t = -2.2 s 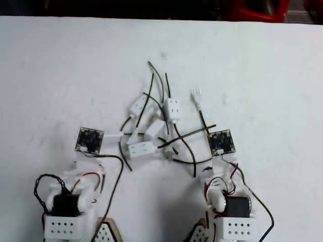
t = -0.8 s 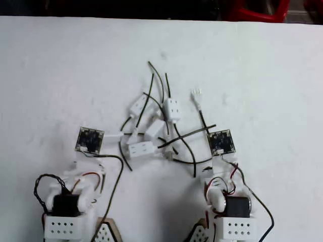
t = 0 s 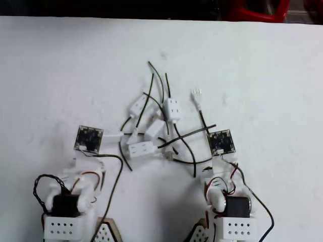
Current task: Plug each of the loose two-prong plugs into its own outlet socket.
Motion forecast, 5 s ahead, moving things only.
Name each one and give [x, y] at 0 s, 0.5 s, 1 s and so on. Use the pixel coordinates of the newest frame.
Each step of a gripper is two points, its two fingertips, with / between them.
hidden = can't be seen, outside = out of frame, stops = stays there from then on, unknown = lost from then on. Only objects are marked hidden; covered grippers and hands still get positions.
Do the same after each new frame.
white two-prong plug with black cord: [197, 102] [197, 102] [197, 102] [197, 102] [197, 102] [198, 102] [199, 101] [202, 98] [218, 91] [256, 95] [273, 119]
right gripper: [217, 160]/[211, 161] [220, 144]/[214, 146] [210, 123]/[203, 126] [203, 101]/[193, 105] [197, 91]/[186, 94] [197, 95]/[187, 98] [202, 97]/[193, 99] [205, 94]/[197, 95] [222, 89]/[214, 88] [260, 95]/[254, 91] [277, 121]/[271, 114]

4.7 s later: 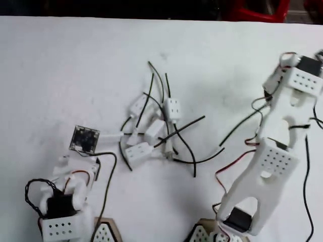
white two-prong plug with black cord: [275, 100] [272, 132] [264, 134] [258, 136] [258, 136] [256, 140] [254, 148] [254, 150] [257, 144] stops
right gripper: [279, 101]/[273, 95] [276, 134]/[270, 128] [270, 134]/[260, 128] [264, 130]/[253, 136] [257, 129]/[256, 147] [255, 137]/[254, 154] [254, 144]/[254, 155] [256, 146]/[255, 154] [261, 141]/[256, 148] [261, 139]/[255, 148] [260, 140]/[254, 151]

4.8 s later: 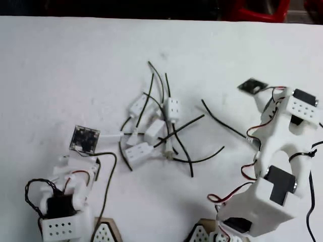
white two-prong plug with black cord: [256, 144] [256, 145] [255, 146] [255, 148] [255, 148] [253, 152] [253, 156] [257, 155] [254, 157] [254, 161] [254, 162]
right gripper: [260, 140]/[254, 150] [260, 141]/[253, 152] [260, 142]/[253, 154] [259, 144]/[252, 156] [258, 146]/[252, 156] [257, 149]/[251, 157] [258, 153]/[252, 162] [260, 153]/[254, 162] [258, 155]/[252, 162] [259, 159]/[253, 166] [259, 160]/[253, 167]

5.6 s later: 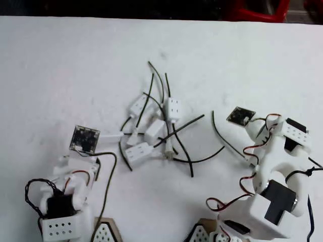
white two-prong plug with black cord: [253, 164] [256, 165] [249, 158] [228, 149] [187, 145] [155, 143] [157, 149] [161, 147] [181, 131] [203, 120] [209, 120]
left gripper: [86, 154]/[93, 155] [86, 154]/[93, 155] [86, 152]/[93, 154] [83, 142]/[93, 143] [90, 123]/[105, 124] [101, 110]/[120, 115] [127, 121]/[142, 141] [125, 122]/[142, 138] [114, 125]/[134, 131] [120, 133]/[141, 143] [130, 138]/[146, 153]
right gripper: [258, 162]/[252, 168] [260, 163]/[254, 170] [253, 156]/[247, 163] [232, 147]/[226, 154] [191, 143]/[184, 149] [158, 140]/[150, 146] [159, 147]/[151, 152] [165, 145]/[157, 150] [186, 129]/[178, 134] [207, 119]/[199, 123] [214, 119]/[206, 122]

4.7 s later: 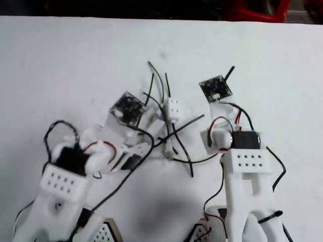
white two-prong plug with black cord: [209, 118] [209, 121] [210, 122] [218, 122] [227, 122] [222, 123] [222, 123] [215, 124] [209, 125] [183, 123] [129, 144]
white outlet socket with black cord: [141, 152] [141, 152] [142, 152] [143, 150] [144, 147] [144, 147] [144, 147] [135, 149] [127, 152] stops
left gripper: [126, 136]/[146, 149] [133, 140]/[146, 155] [139, 142]/[147, 159] [140, 141]/[149, 156] [141, 140]/[150, 153] [140, 140]/[148, 163] [138, 140]/[145, 156] [129, 142]/[138, 161] [119, 144]/[130, 165] [84, 136]/[108, 145] [57, 157]/[81, 162]
right gripper: [214, 117]/[206, 120] [213, 120]/[205, 123] [215, 122]/[207, 124] [223, 122]/[215, 124] [231, 122]/[223, 124] [226, 122]/[218, 124] [226, 122]/[218, 124] [220, 123]/[212, 126] [214, 124]/[206, 127] [187, 122]/[180, 126] [132, 143]/[125, 149]

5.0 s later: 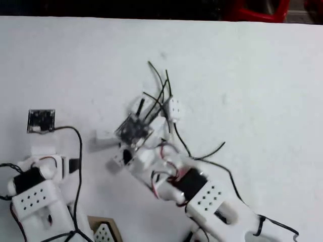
white two-prong plug with black cord: [129, 144] [117, 151] [113, 146] [112, 144] [113, 145] [112, 146] [122, 146] [130, 150] [133, 150] [140, 139] [154, 113]
white outlet socket with black cord: [126, 153] [126, 153] [126, 152] [126, 151] [126, 151] [127, 150] [131, 147] [139, 144] [141, 144] [146, 136] [155, 112]
white two-prong plug with black cord: [134, 134] [134, 134] [134, 134] [134, 134] [134, 134] [135, 133] [138, 131] [141, 129] stops
right gripper: [132, 143]/[125, 149] [120, 149]/[112, 155] [117, 145]/[110, 152] [116, 144]/[110, 151] [117, 145]/[110, 152] [117, 146]/[110, 152] [125, 145]/[119, 152] [133, 148]/[126, 154] [136, 149]/[129, 155] [143, 137]/[135, 143] [155, 110]/[146, 115]

